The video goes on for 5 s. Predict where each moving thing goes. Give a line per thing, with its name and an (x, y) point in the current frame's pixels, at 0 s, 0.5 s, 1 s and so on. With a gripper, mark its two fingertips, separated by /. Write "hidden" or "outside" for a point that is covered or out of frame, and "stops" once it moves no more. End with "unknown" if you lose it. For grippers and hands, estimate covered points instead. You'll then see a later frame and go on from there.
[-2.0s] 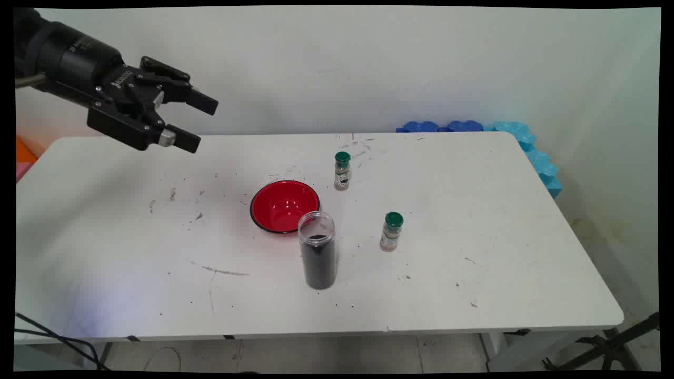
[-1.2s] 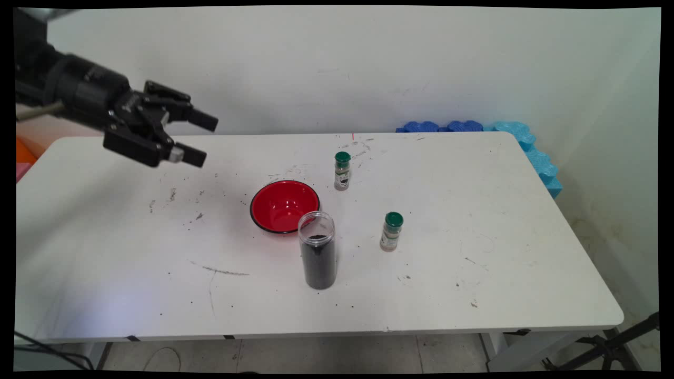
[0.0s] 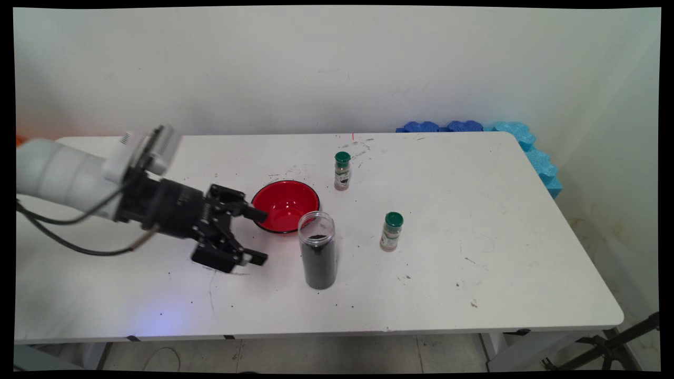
clear jar of black grains: (318, 251) (318, 251) (318, 251) (318, 251) (318, 250) (315, 246) (305, 238) (288, 220) (273, 203) (270, 207) (269, 211)
black two-finger gripper: (265, 260)/(266, 218) (292, 266)/(287, 225) (307, 267)/(300, 227) (321, 268)/(312, 230) (327, 264)/(320, 231) (325, 255)/(319, 229) (316, 246)/(311, 220) (297, 227)/(293, 203) (282, 211)/(278, 188) (282, 209)/(276, 191) (282, 209)/(275, 195)

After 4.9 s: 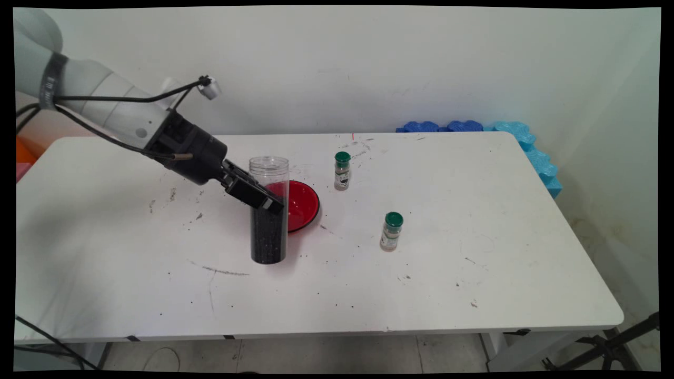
clear jar of black grains: (269, 210) (271, 217) (275, 220) (278, 219) (285, 218) (293, 216) (300, 209) (306, 201) (311, 190) (314, 180) (318, 171)
black two-finger gripper: (281, 208)/(275, 194) (285, 211)/(277, 200) (288, 211)/(275, 207) (291, 205)/(273, 212) (295, 200)/(272, 216) (299, 193)/(273, 217) (303, 186)/(280, 213) (308, 178)/(286, 208) (310, 170)/(294, 201) (311, 162)/(300, 194) (311, 156)/(304, 188)

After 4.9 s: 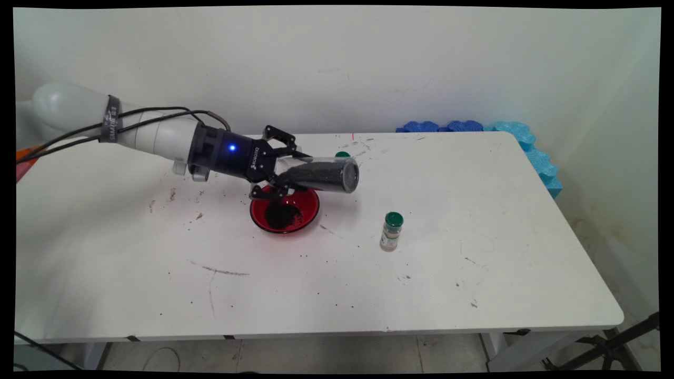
clear jar of black grains: (317, 173) (320, 165) (321, 164) (321, 171) (318, 179) (316, 183) (314, 179) (312, 176) (311, 178) (309, 183) (308, 186)
black two-finger gripper: (311, 157)/(303, 188) (313, 151)/(308, 183) (315, 150)/(310, 182) (317, 152)/(311, 185) (319, 159)/(308, 186) (320, 163)/(306, 184) (321, 161)/(308, 174) (322, 163)/(313, 165) (321, 174)/(315, 163) (317, 189)/(316, 168) (315, 196)/(317, 171)

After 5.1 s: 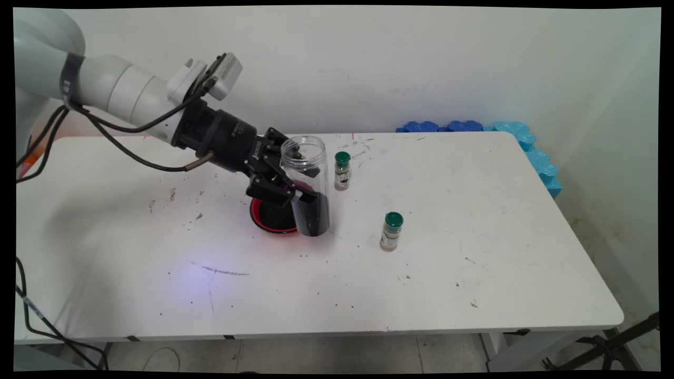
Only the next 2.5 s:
clear jar of black grains: (307, 186) (310, 195) (313, 212) (313, 231) (313, 242) (312, 247)
black two-finger gripper: (315, 198)/(317, 172) (317, 206)/(318, 180) (320, 222)/(320, 197) (322, 240)/(320, 215) (322, 251)/(320, 225) (320, 257)/(318, 231)

